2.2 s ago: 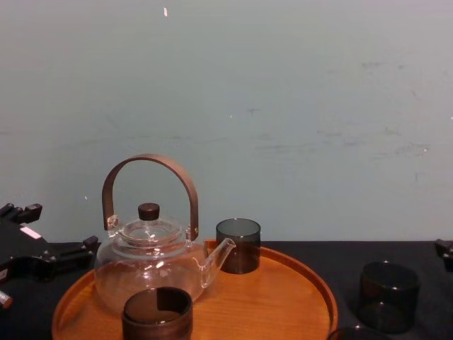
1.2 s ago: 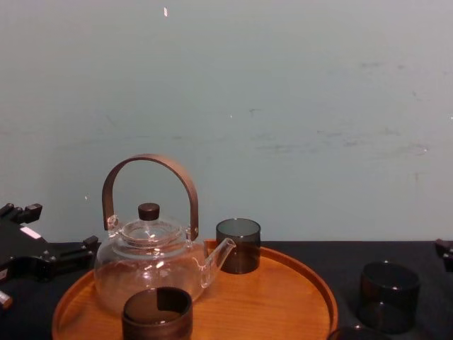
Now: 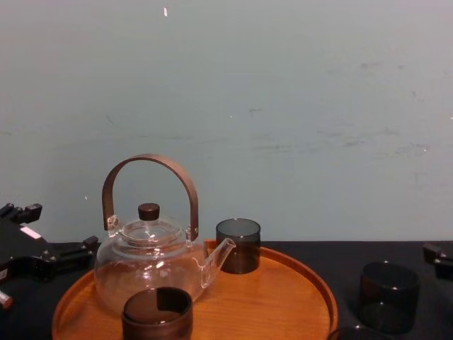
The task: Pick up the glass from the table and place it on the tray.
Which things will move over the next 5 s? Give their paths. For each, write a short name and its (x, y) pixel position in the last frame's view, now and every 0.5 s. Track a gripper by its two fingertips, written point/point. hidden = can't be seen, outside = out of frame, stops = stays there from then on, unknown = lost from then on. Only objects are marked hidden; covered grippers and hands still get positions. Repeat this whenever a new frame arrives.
right gripper: (427, 252)/(452, 224) (416, 272)/(452, 236) (399, 291)/(451, 247) (387, 308)/(436, 265) (378, 324)/(419, 285) (368, 339)/(401, 305) (368, 339)/(403, 317) (368, 339)/(403, 331) (367, 339)/(401, 339) outside (340, 339)/(379, 339)

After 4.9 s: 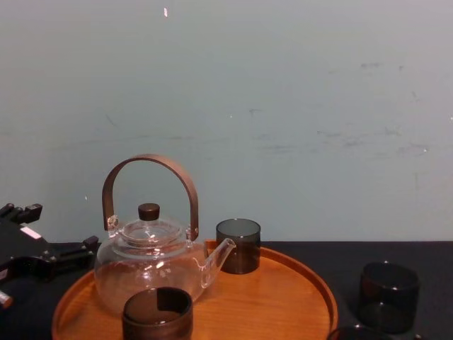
smoky glass cup: (359, 337) (356, 336) (352, 335) (355, 334) (362, 330) (348, 317) (314, 305) (285, 300) (268, 302) (262, 306) (261, 310)
right gripper: (343, 339)/(382, 339) (328, 339)/(369, 337) (321, 339)/(363, 334) (322, 339)/(365, 329) (325, 339)/(369, 316) (312, 335)/(355, 294) (279, 321)/(322, 283) (253, 315)/(294, 278) (236, 317)/(277, 281) (230, 323)/(271, 286) (229, 328)/(270, 291)

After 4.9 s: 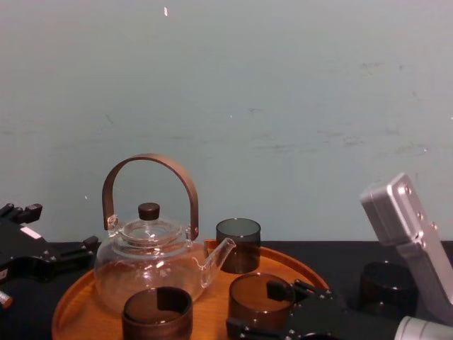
smoky glass cup: (261, 310) (262, 312) (257, 317) stops
right gripper: (229, 327)/(270, 290) (229, 331)/(270, 294) (231, 330)/(274, 292) (245, 337)/(288, 299) (283, 339)/(325, 311) (338, 339)/(382, 318) (383, 337)/(431, 313) (396, 326)/(445, 303) (391, 313)/(439, 291) (379, 302)/(428, 282) (368, 296)/(414, 277)

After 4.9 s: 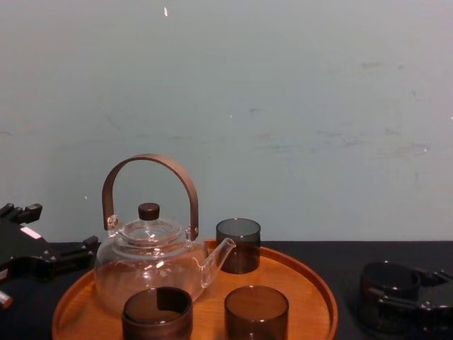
smoky glass cup: (389, 297) (389, 297) (389, 297) (387, 296) (386, 295) (386, 295) (380, 282) (355, 270) (326, 258) (308, 260) (301, 261)
right gripper: (369, 295)/(415, 277) (364, 298)/(408, 279) (357, 295)/(401, 278) (357, 294)/(399, 278) (357, 293)/(396, 278) (357, 293)/(396, 278) (351, 279)/(390, 264) (327, 268)/(364, 249) (299, 259)/(333, 236) (283, 262)/(313, 238) (276, 263)/(306, 239)

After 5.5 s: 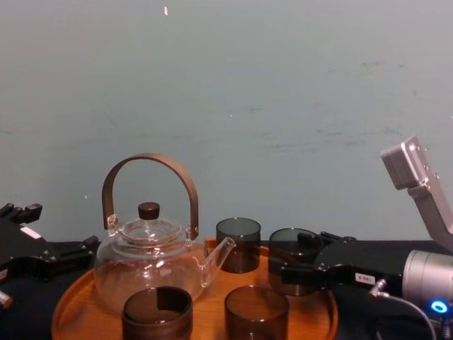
smoky glass cup: (295, 262) (295, 262) (295, 262) (295, 275) (294, 280) stops
right gripper: (271, 263)/(301, 239) (271, 264)/(301, 240) (271, 264)/(301, 240) (271, 265)/(302, 240) (274, 263)/(307, 236) (287, 249)/(321, 222) (310, 239)/(346, 211) (343, 234)/(381, 207) (388, 241)/(430, 215) (412, 249)/(450, 224) (418, 252)/(452, 227)

